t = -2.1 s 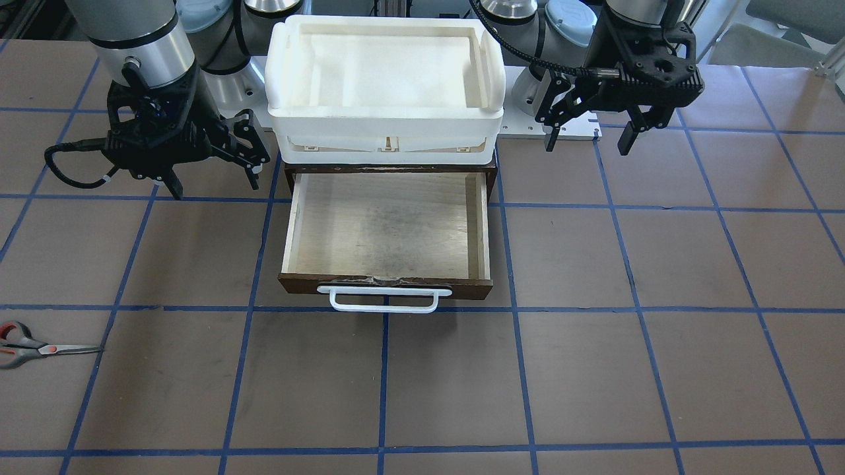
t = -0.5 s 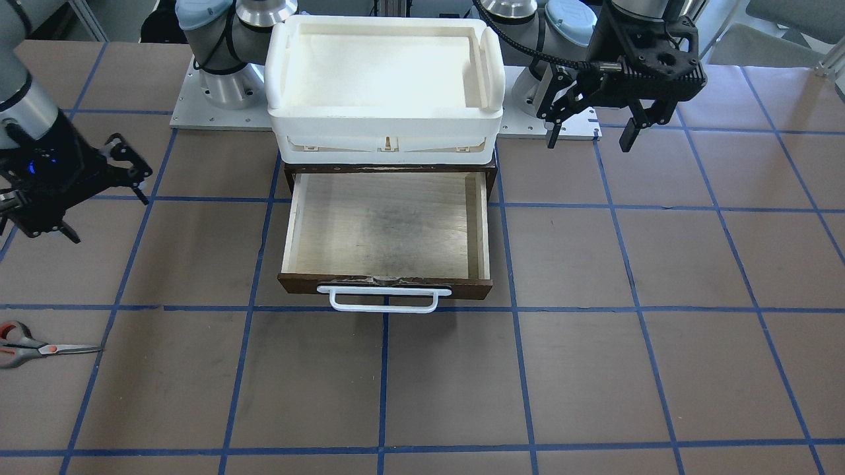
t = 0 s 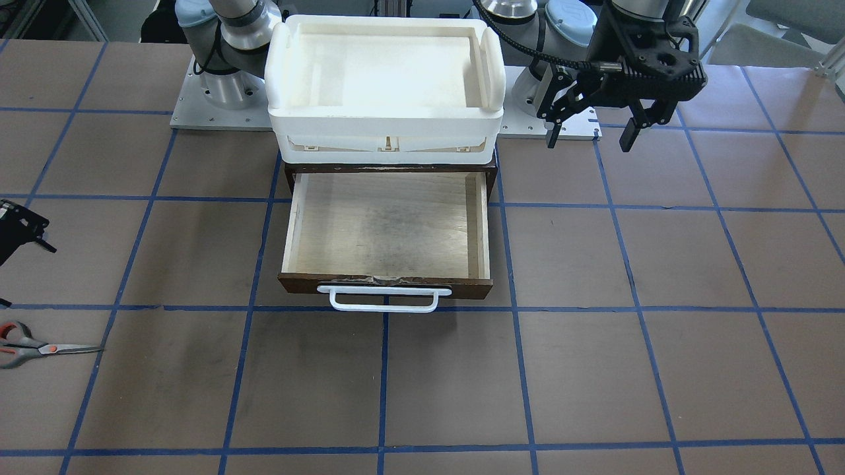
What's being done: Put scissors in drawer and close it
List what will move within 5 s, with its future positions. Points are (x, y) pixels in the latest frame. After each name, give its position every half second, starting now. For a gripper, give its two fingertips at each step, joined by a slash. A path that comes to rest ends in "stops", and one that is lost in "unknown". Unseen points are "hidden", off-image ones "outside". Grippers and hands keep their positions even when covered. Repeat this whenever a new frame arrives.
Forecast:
orange-and-grey scissors: (37, 347) (37, 347) (37, 347) (37, 347) (37, 347) (37, 347) (33, 339) (30, 331) (123, 299) (233, 263) (335, 231)
left gripper: (9, 305)/(55, 252) (5, 338)/(39, 299) (6, 360)/(29, 332) (14, 365)/(31, 336) (21, 367)/(32, 341) (24, 360)/(31, 343) (20, 351)/(27, 337) (16, 343)/(22, 331) (112, 311)/(116, 300) (226, 275)/(229, 265) (331, 243)/(332, 234)

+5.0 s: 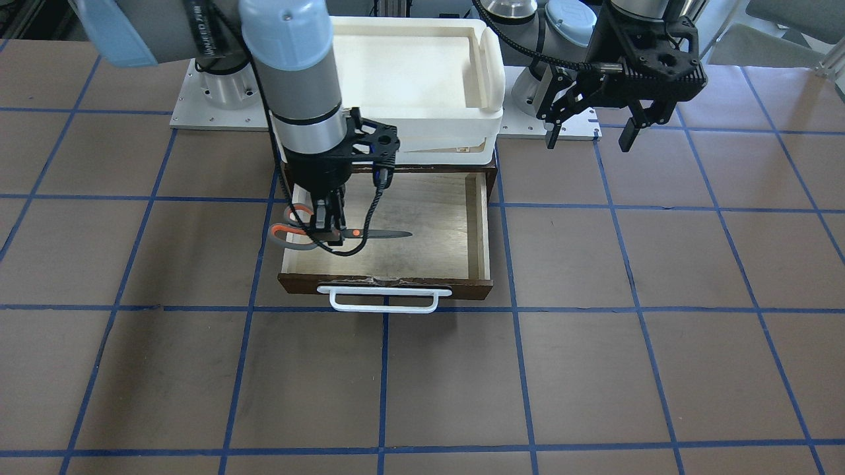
orange-and-grey scissors: (333, 231) (353, 232) (371, 232) (375, 234) (379, 235) stops
left gripper: (329, 243)/(330, 234) (349, 243)/(350, 234) (367, 244)/(369, 235) (372, 246)/(374, 236) (377, 247)/(378, 236) (378, 248)/(380, 236) (360, 253)/(366, 232) (277, 239)/(299, 227) (194, 225)/(232, 222) (170, 207)/(224, 205) (166, 187)/(236, 184)
right gripper: (551, 148)/(625, 152) (551, 147)/(625, 151) (551, 147)/(625, 151) (551, 149)/(625, 153) (550, 150)/(624, 154) (545, 145)/(618, 148) (537, 144)/(609, 147) (518, 151)/(590, 157) (500, 158)/(572, 167) (471, 201)/(543, 208) (439, 255)/(511, 261)

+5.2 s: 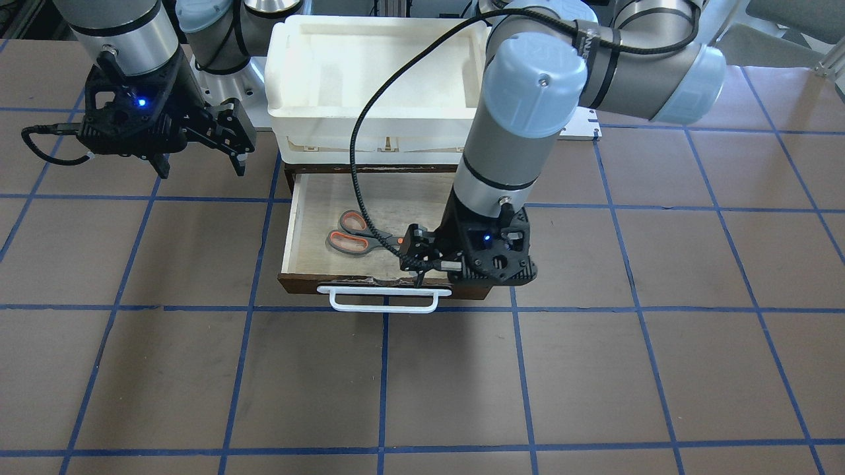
orange-and-grey scissors: (382, 237) (382, 237) (382, 237) (382, 237) (382, 237) (382, 237) (381, 234) (381, 228) (384, 223) (385, 215) (385, 206)
wooden drawer with white handle: (387, 237) (387, 237) (387, 237) (387, 237) (387, 237) (387, 237) (386, 234) (386, 228) (389, 223) (392, 214) (394, 205)
left gripper: (164, 178)/(242, 174) (155, 177)/(232, 176) (146, 177)/(222, 178) (135, 177)/(211, 179) (124, 177)/(200, 180) (122, 175)/(197, 179) (122, 172)/(197, 175) stops
right gripper: (425, 280)/(496, 285) (394, 314)/(461, 317) (366, 346)/(428, 346) (369, 350)/(416, 350) (372, 355)/(404, 355) (371, 353)/(390, 353) (368, 343)/(381, 343) (364, 328)/(377, 328) (360, 315)/(373, 315) (363, 300)/(376, 300) (367, 285)/(381, 285)

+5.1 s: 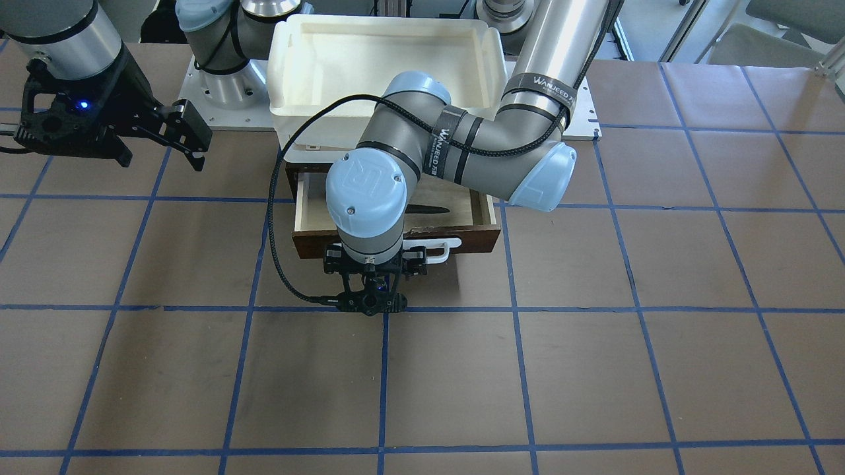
wooden drawer with white handle: (395, 203) (393, 194) (391, 186) stops
left gripper: (125, 166)/(199, 170) (127, 166)/(200, 170) (128, 166)/(201, 170) (129, 167)/(202, 170) (130, 167)/(202, 170) (131, 168)/(203, 170) (131, 168)/(203, 170) (143, 161)/(217, 164) (157, 154)/(230, 158) (168, 149)/(242, 153) (168, 149)/(242, 153)
right gripper: (368, 282)/(382, 282) (378, 251)/(391, 251) (387, 222)/(401, 222) (385, 220)/(408, 220) (382, 219)/(415, 219) (381, 215)/(424, 215) (392, 167)/(462, 167) (435, 154)/(507, 154) (479, 142)/(552, 143) (516, 134)/(590, 136) (523, 140)/(598, 142)

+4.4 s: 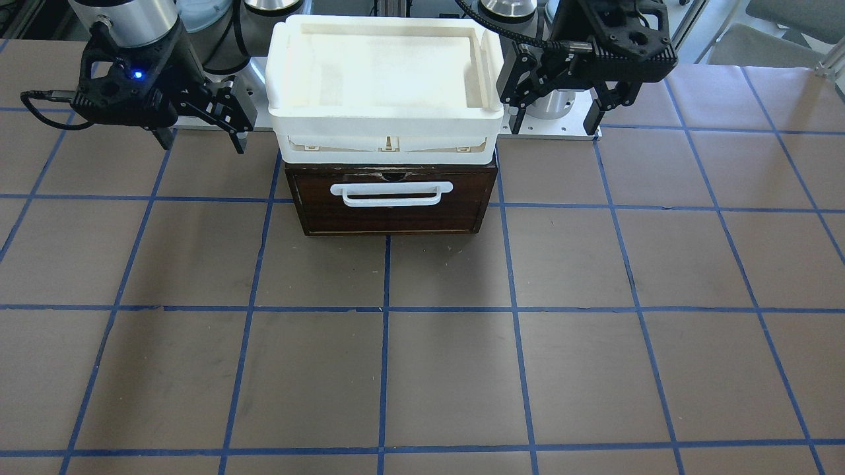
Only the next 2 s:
right gripper: (515, 133)/(589, 135) (522, 139)/(597, 140) (529, 144)/(605, 146) (536, 151)/(612, 153) (540, 156)/(617, 157)

